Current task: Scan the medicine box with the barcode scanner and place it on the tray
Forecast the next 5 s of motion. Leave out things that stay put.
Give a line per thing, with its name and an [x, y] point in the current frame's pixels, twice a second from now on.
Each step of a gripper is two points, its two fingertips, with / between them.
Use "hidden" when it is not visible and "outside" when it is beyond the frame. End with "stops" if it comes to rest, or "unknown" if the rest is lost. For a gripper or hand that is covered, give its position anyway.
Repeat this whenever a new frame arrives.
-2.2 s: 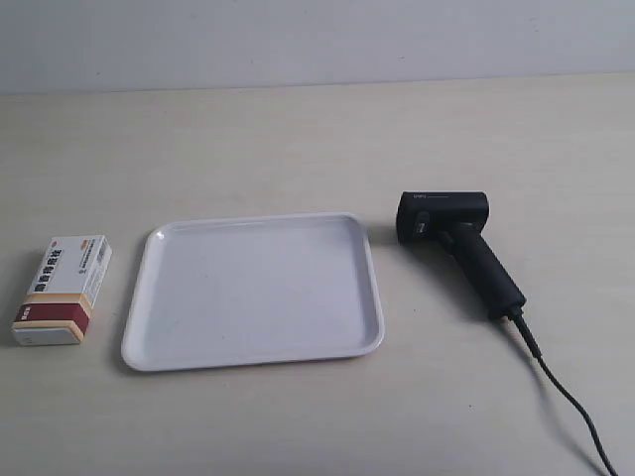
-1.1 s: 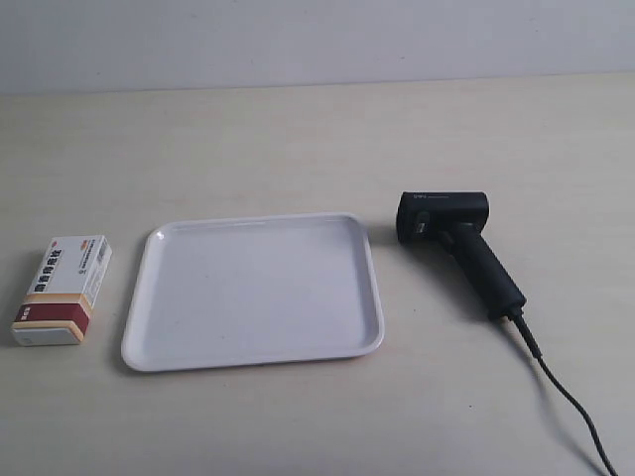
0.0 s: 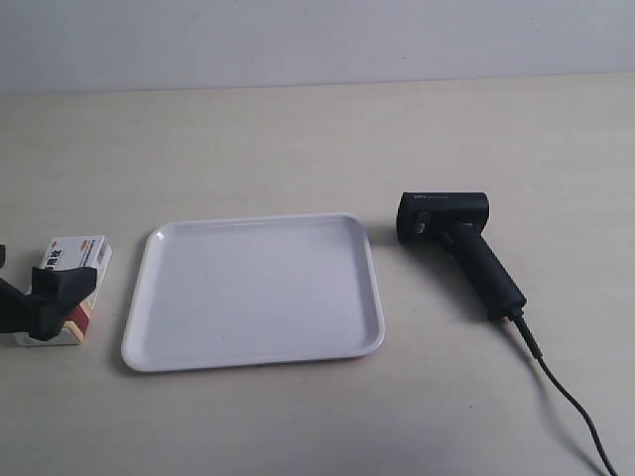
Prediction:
white and red medicine box: [62, 290] [66, 291] [91, 285] [151, 266] [210, 247] [246, 238] [239, 242] [229, 247] [226, 249] [220, 248] [220, 255]
black handheld barcode scanner: [462, 248] [462, 248] [462, 248] [462, 247] [462, 247] [458, 245] [480, 220] [504, 190] [501, 208] [503, 198] [487, 196]
robot's left gripper: [3, 258]/[93, 278] [37, 294]/[117, 311] [53, 274]/[100, 286] [174, 171]/[195, 208] [246, 217]/[257, 263] [246, 218]/[256, 264] [233, 224]/[243, 268] [230, 226]/[238, 273] [229, 231]/[236, 279] [233, 230]/[236, 280] [225, 240]/[226, 287]
robot's right gripper: outside outside outside [498, 235]/[549, 234] [418, 245]/[485, 226] [422, 236]/[485, 216] [455, 209]/[504, 179] [473, 207]/[517, 167] [470, 215]/[510, 176] [470, 207]/[513, 169] [455, 208]/[494, 164]

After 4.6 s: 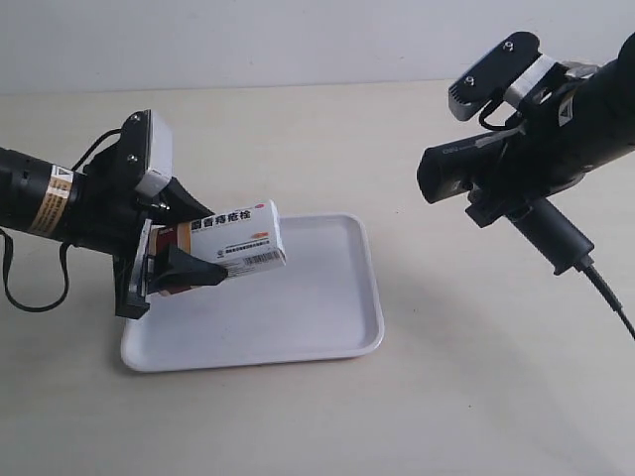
white and red medicine box: [218, 248] [220, 257] [223, 259] [213, 251] [209, 249] [204, 249] [213, 255] [229, 260] [236, 258] stops
black handheld barcode scanner: [504, 193] [483, 196] [507, 181] [510, 191] [516, 174] [495, 187] [477, 222] [466, 252] [458, 259] [453, 258] [465, 240]
robot's left gripper: [225, 229]/[228, 278] [228, 240]/[228, 288] [234, 243]/[232, 291] [223, 234]/[221, 281] [218, 232]/[217, 278] [217, 232]/[216, 278] [213, 235]/[216, 278] [237, 245]/[244, 287] [237, 245]/[246, 286] stops
robot's right gripper: [474, 201]/[517, 162] [453, 207]/[492, 163] [469, 190]/[511, 145] [482, 202]/[526, 159] [481, 184]/[528, 140] [462, 204]/[506, 163] [431, 221]/[471, 181] [437, 262]/[481, 232] [429, 258]/[477, 233] [419, 261]/[475, 233] [454, 247]/[500, 218]

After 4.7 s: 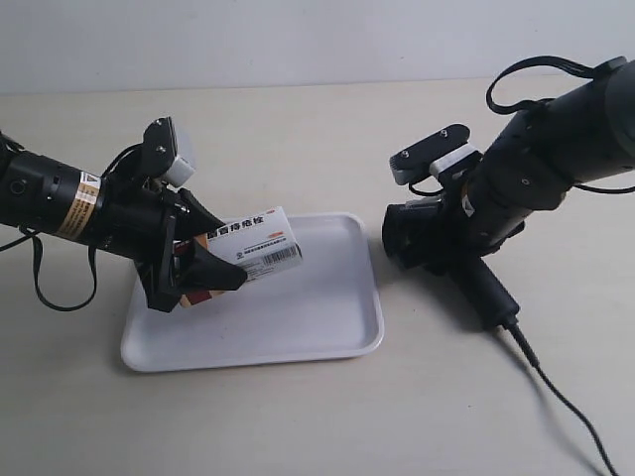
white and red medicine box: [236, 257] [239, 258] [241, 260] [238, 260] [232, 253] [226, 248] [222, 245] [225, 246] [230, 249] [248, 266] [242, 275]
black handheld barcode scanner: [451, 258] [474, 228] [496, 198] [507, 184] [500, 213] [517, 193] [530, 176] [526, 172] [510, 181] [459, 249] [452, 259]
robot's left gripper: [237, 243]/[247, 282] [232, 241]/[244, 280] [250, 242]/[250, 291] [248, 241]/[247, 290] [243, 235]/[241, 284] [231, 227]/[229, 276] [230, 226]/[228, 275] [239, 227]/[233, 278] [238, 227]/[233, 277] [245, 251]/[257, 293] [239, 266]/[255, 305]
robot's right gripper: [421, 263]/[469, 238] [465, 216]/[514, 182] [465, 208]/[508, 166] [473, 194]/[522, 153] [468, 222]/[513, 183] [485, 182]/[537, 140] [494, 190]/[544, 145] [491, 183]/[542, 138] [478, 180]/[529, 137] [432, 252]/[479, 225] [421, 270]/[469, 250]

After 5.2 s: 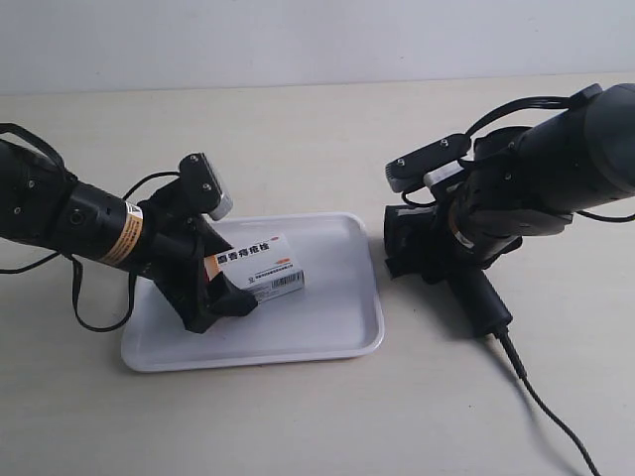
robot's left gripper: [237, 261]/[257, 309] [230, 203]/[267, 267] [116, 163]/[119, 165] [68, 278]/[70, 280] outside outside outside stops
robot's right gripper: [425, 269]/[473, 249] [420, 263]/[495, 239] [608, 133]/[608, 133] [591, 236]/[592, 235] [591, 235]/[591, 235] [590, 234]/[591, 234] [589, 233]/[590, 233] [590, 234]/[590, 234] outside [633, 280]/[633, 280] outside

